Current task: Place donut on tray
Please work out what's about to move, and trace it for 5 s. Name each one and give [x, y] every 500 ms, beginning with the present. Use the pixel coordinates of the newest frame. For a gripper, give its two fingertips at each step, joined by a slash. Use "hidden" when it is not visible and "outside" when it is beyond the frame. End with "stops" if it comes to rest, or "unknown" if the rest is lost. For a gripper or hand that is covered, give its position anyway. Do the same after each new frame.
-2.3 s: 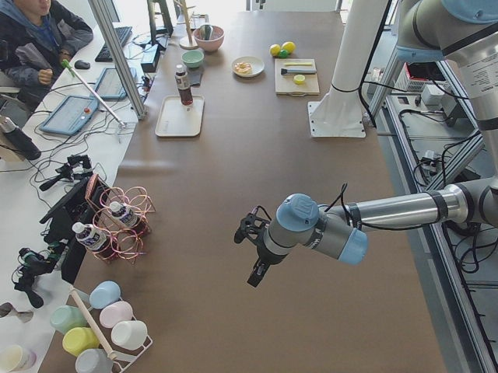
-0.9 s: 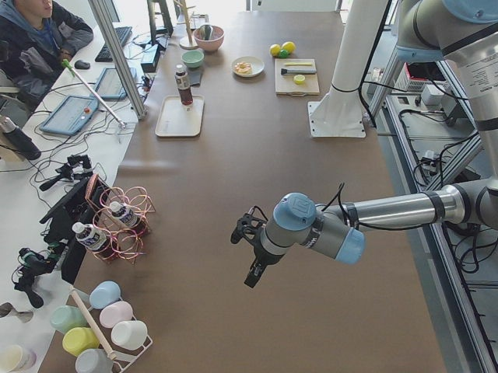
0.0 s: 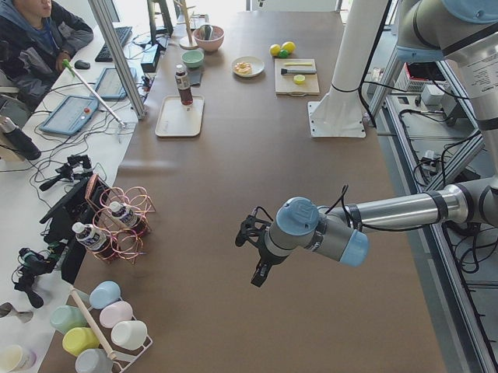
white plate: [248, 67] [248, 67] [248, 67] [248, 67] [248, 67] [248, 67] [246, 67] [244, 67] [242, 71] [242, 78] [245, 88]
glazed donut: [243, 68] [243, 68] [243, 68] [243, 68] [243, 68] [243, 68] [241, 68] [239, 69] [237, 72] [236, 79] [239, 89]
robot's left gripper: [255, 280]/[266, 254] [257, 278]/[268, 252] [258, 273]/[267, 247] [254, 264]/[263, 239] [250, 261]/[259, 235] [249, 260]/[257, 234] [249, 260]/[257, 234] [249, 260]/[257, 235] [233, 236]/[240, 211] [223, 174]/[227, 153] [244, 133]/[245, 114]
robot's right gripper: [261, 7]/[259, 2] [260, 7]/[259, 2] [255, 12]/[253, 7] [244, 29]/[243, 24] [243, 46]/[243, 41] [245, 56]/[245, 53] [246, 60]/[246, 58] [246, 60]/[246, 59] [241, 62]/[241, 61] [243, 72]/[243, 72] [247, 80]/[247, 80]

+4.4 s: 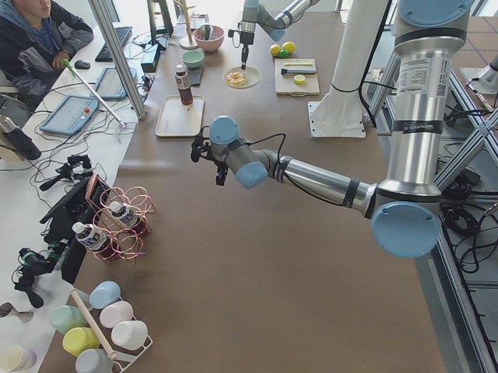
white plate: [241, 77] [245, 87] [248, 96] [251, 100] [253, 102] [253, 101] [251, 101] [227, 99] [201, 109] [178, 120] [178, 119]
glazed donut: [236, 78] [239, 88] [242, 98] [245, 101] [247, 103] [247, 103] [245, 102] [223, 101] [198, 110] [174, 122] [175, 121]
robot's left gripper: [221, 183]/[226, 161] [241, 136]/[242, 117] [254, 123]/[254, 106] [256, 121]/[255, 107] [255, 119]/[255, 109] [255, 115]/[255, 111] [255, 113]/[255, 113] [238, 110]/[238, 109] [200, 121]/[200, 120] [185, 133]/[184, 132] [184, 131]/[184, 131]
robot's right gripper: [243, 70]/[243, 70] [247, 79]/[247, 79] [249, 86]/[249, 86] [251, 88]/[251, 88] [253, 89]/[253, 89] [254, 88]/[254, 88] [255, 87]/[255, 87] [252, 78]/[254, 75] [252, 64]/[254, 60] [252, 52]/[251, 46] [251, 48]/[250, 42]

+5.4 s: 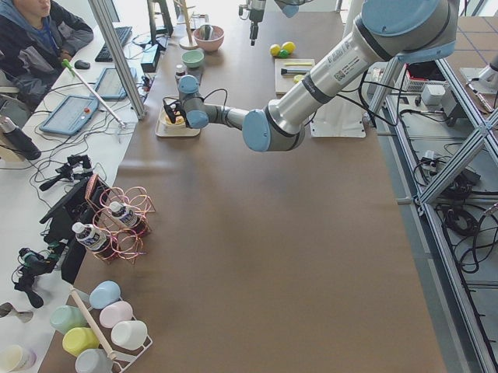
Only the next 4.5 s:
robot's left gripper: [188, 127]/[188, 127] [190, 129]/[189, 126] [193, 133]/[188, 121] [197, 151]/[198, 137] [212, 197]/[221, 181] [231, 241]/[243, 220] [237, 253]/[249, 229] [241, 257]/[251, 233] [248, 260]/[256, 234] [248, 258]/[257, 232]
robot's right gripper: [252, 47]/[251, 41] [254, 46]/[253, 40] [254, 45]/[253, 39] [250, 41]/[248, 34] [245, 24]/[242, 17] [247, 9]/[244, 2] [248, 5]/outside stops

